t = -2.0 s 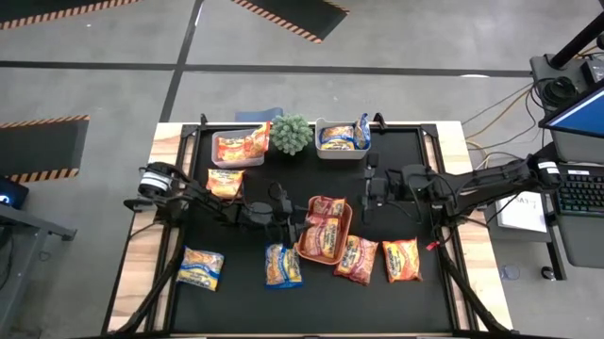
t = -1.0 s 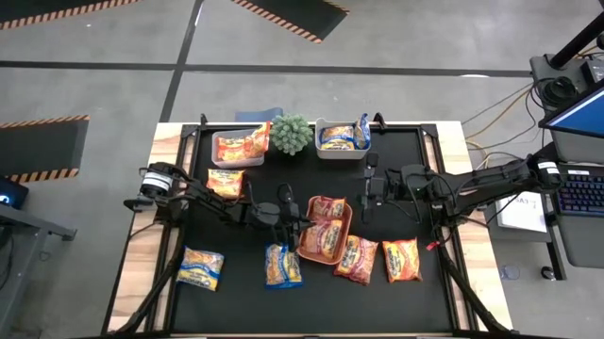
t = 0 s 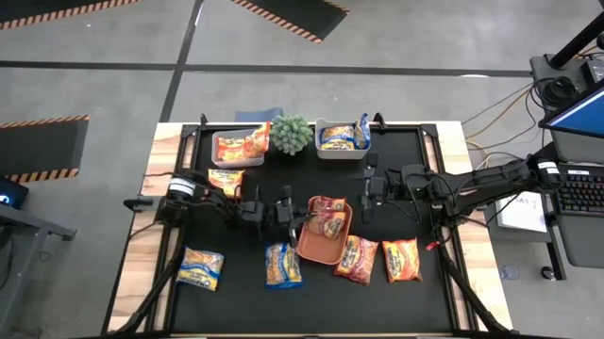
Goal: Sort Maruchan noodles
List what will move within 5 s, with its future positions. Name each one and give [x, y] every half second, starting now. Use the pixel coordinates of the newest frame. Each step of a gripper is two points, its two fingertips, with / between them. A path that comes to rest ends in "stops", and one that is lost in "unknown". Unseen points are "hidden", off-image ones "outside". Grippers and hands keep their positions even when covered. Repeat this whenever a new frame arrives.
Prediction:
left gripper: [316, 213]/[315, 216] [316, 212]/[315, 215] [315, 212]/[315, 215] [314, 211]/[313, 215] [309, 204]/[306, 216] [298, 200]/[296, 210] [287, 205]/[288, 214] [280, 209]/[280, 219] [272, 226]/[268, 238] [271, 242]/[265, 251] [272, 245]/[269, 250]
right gripper: [358, 179]/[357, 198] [343, 193]/[343, 210] [328, 207]/[330, 221] [316, 218]/[318, 231] [312, 223]/[315, 234] [316, 221]/[318, 231] [318, 217]/[320, 227] [327, 207]/[329, 215] [334, 203]/[334, 210] stops

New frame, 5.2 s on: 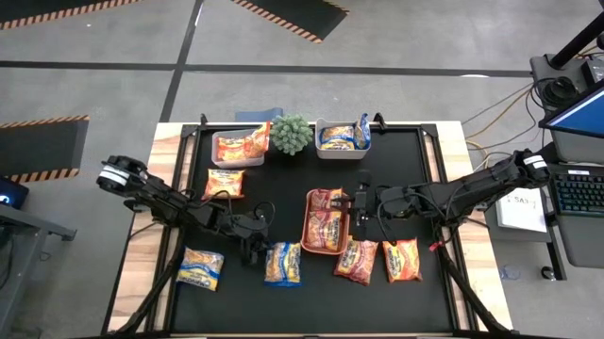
blue noodle packet: [282, 264] [281, 265] [279, 266] [278, 261] [276, 260] [274, 261] [274, 263] [272, 251] [295, 209] [325, 160] [343, 128]
left gripper: [273, 246]/[270, 250] [273, 246]/[271, 250] [273, 246]/[272, 249] [272, 244]/[271, 247] [271, 243]/[270, 246] [270, 242]/[269, 247] [270, 231]/[267, 246] [259, 202]/[257, 219] [252, 188]/[253, 203] [247, 178]/[251, 191] [243, 171]/[250, 185]
right gripper: [330, 200]/[330, 208] [315, 217]/[319, 230] [299, 234]/[308, 247] [285, 241]/[298, 249] [280, 243]/[289, 249] [280, 245]/[284, 249] [279, 245]/[283, 249] [279, 233]/[282, 236] [302, 192]/[305, 195] [331, 146]/[335, 148] [348, 115]/[352, 117]

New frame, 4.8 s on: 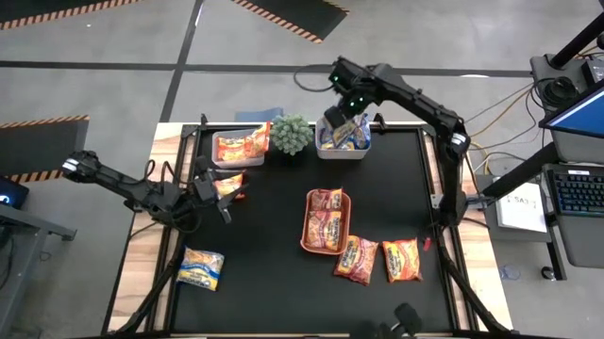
left gripper: [243, 171]/[250, 185] [243, 171]/[250, 185] [243, 172]/[250, 185] [244, 173]/[250, 187] [245, 173]/[251, 187] [246, 174]/[252, 187] [247, 174]/[254, 187] [247, 174]/[254, 187] [247, 174]/[254, 187] [249, 175]/[255, 188] [255, 179]/[260, 191]
right gripper: [348, 118]/[352, 120] [348, 114]/[351, 116] [345, 119]/[349, 121] [347, 123]/[352, 125] [344, 125]/[354, 127] [341, 128]/[353, 131] [331, 136]/[341, 138] [328, 140]/[336, 142] [335, 140]/[343, 142] [339, 139]/[347, 143] [349, 162]/[359, 169]

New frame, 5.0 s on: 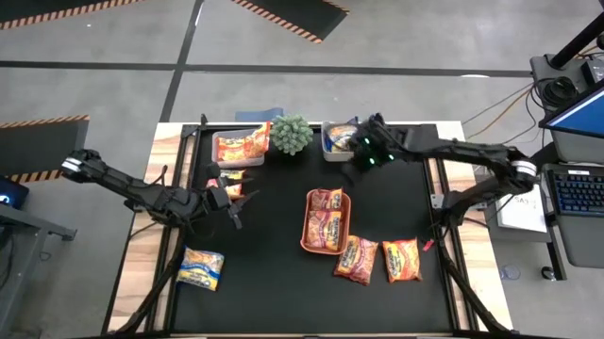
left gripper: [255, 179]/[260, 191] [261, 185]/[266, 197] [269, 198]/[271, 212] [279, 212]/[280, 226] [287, 215]/[289, 229] [289, 210]/[290, 224] [289, 210]/[290, 224] [293, 212]/[294, 226] [304, 206]/[303, 222] [311, 201]/[309, 217] [314, 204]/[312, 215]
right gripper: [349, 162]/[359, 169] [361, 213]/[371, 222] [361, 240]/[371, 251] [359, 242]/[370, 252] [357, 245]/[368, 253] [354, 248]/[361, 252] [358, 245]/[361, 249] [363, 240]/[365, 243] [368, 243]/[370, 246] [368, 245]/[370, 247] [362, 242]/[364, 245]

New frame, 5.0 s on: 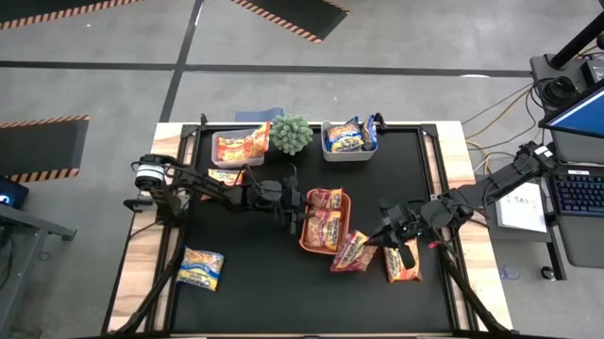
red noodle packet: [323, 230] [323, 229] [323, 228] [323, 226] [323, 226] [323, 224] [323, 223] [326, 214] stops
red noodle packet: [354, 251] [341, 246] [335, 233] [331, 225] [339, 228] [340, 227] [342, 225] [328, 223] [323, 228] stops
left gripper: [314, 204]/[312, 215] [314, 208]/[313, 212] [318, 206]/[317, 208] [319, 203]/[317, 208] [315, 204]/[310, 215] [316, 208]/[313, 215] [318, 212]/[316, 216] [323, 204]/[322, 207] [320, 204]/[319, 209] [308, 204]/[307, 213] [292, 206]/[289, 217]
right gripper: [362, 242]/[364, 245] [348, 236]/[349, 239] [341, 225]/[342, 228] [337, 216]/[338, 219] [344, 219]/[345, 222] [345, 218]/[346, 221] [346, 217]/[347, 219] [332, 218]/[333, 220] [324, 221]/[326, 224] [329, 221]/[331, 228] [340, 219]/[343, 231]

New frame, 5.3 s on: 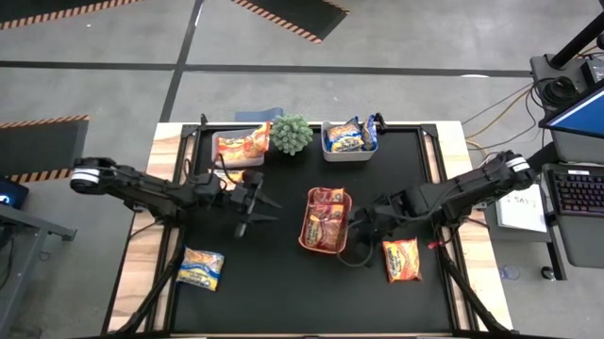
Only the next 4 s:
orange noodle packet: [224, 184] [224, 184] [224, 184] [225, 184] [230, 186] [236, 187] stops
left gripper: [282, 207]/[278, 219] [255, 201]/[247, 210] [236, 190]/[231, 204] [231, 190]/[228, 201] [231, 189]/[228, 197] stops
right gripper: [347, 218]/[350, 233] [366, 230]/[370, 243] [363, 218]/[366, 233] [355, 216]/[358, 227] [349, 215]/[352, 224] [345, 216]/[347, 224] [345, 216]/[346, 224] [343, 215]/[345, 223] [342, 210]/[343, 219]

